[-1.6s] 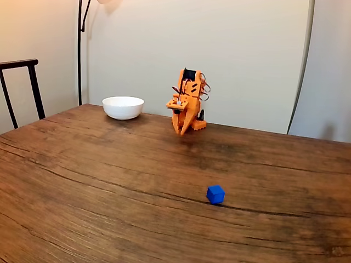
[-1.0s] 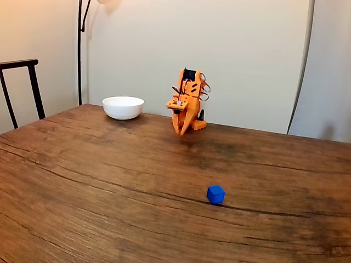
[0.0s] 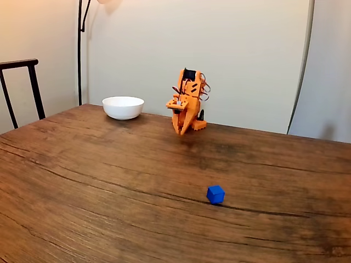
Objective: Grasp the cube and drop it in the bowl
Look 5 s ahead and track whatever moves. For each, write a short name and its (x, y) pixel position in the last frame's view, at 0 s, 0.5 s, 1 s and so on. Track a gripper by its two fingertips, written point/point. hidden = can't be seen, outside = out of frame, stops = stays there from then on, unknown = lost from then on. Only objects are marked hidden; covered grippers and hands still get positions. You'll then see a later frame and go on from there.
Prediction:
gripper: (180, 131)/(178, 131) (180, 131)/(178, 131) (179, 131)/(178, 131) (188, 120)/(187, 120) (190, 98)/(189, 98) (191, 90)/(189, 90) (198, 98)/(196, 98) (213, 116)/(211, 116) (218, 140)/(199, 142) (227, 160)/(194, 163) (235, 178)/(200, 180)

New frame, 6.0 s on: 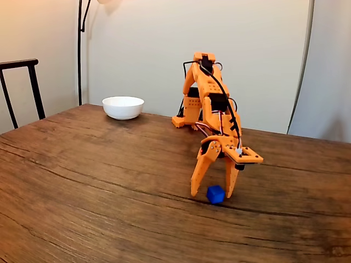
blue cube: (216, 195) (219, 195) (222, 195) (223, 195) (219, 188) (210, 171) (201, 154) (180, 117) (158, 77) (152, 66) (143, 68)
gripper: (235, 192)/(201, 194) (235, 194)/(221, 195) (234, 194)/(223, 195) (234, 194)/(223, 195) (233, 194)/(222, 194) (232, 187)/(221, 188) (214, 155)/(203, 155) (187, 117)/(178, 117) (156, 65)/(151, 67) (150, 59)/(147, 61) (138, 59)/(138, 62)

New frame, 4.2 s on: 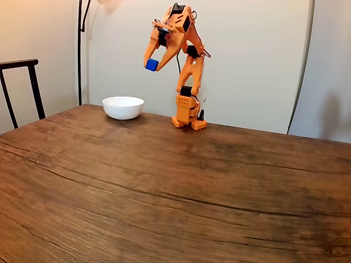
blue cube: (152, 65) (152, 67) (137, 68) (132, 83) (131, 95) (123, 107) hidden hidden hidden hidden hidden
gripper: (151, 60)/(147, 62) (148, 60)/(146, 63) (131, 60)/(132, 63) (124, 76)/(127, 78) (123, 89)/(126, 90) (114, 95)/(121, 98) (109, 93)/(110, 93) (128, 85)/(128, 85) (159, 78)/(158, 78) (181, 85)/(180, 85) (189, 95)/(189, 95)

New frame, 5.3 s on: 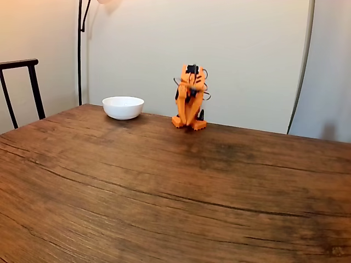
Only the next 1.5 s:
gripper: (187, 113)/(187, 113) (186, 128)/(186, 128) (184, 132)/(184, 132) (184, 132)/(184, 132)

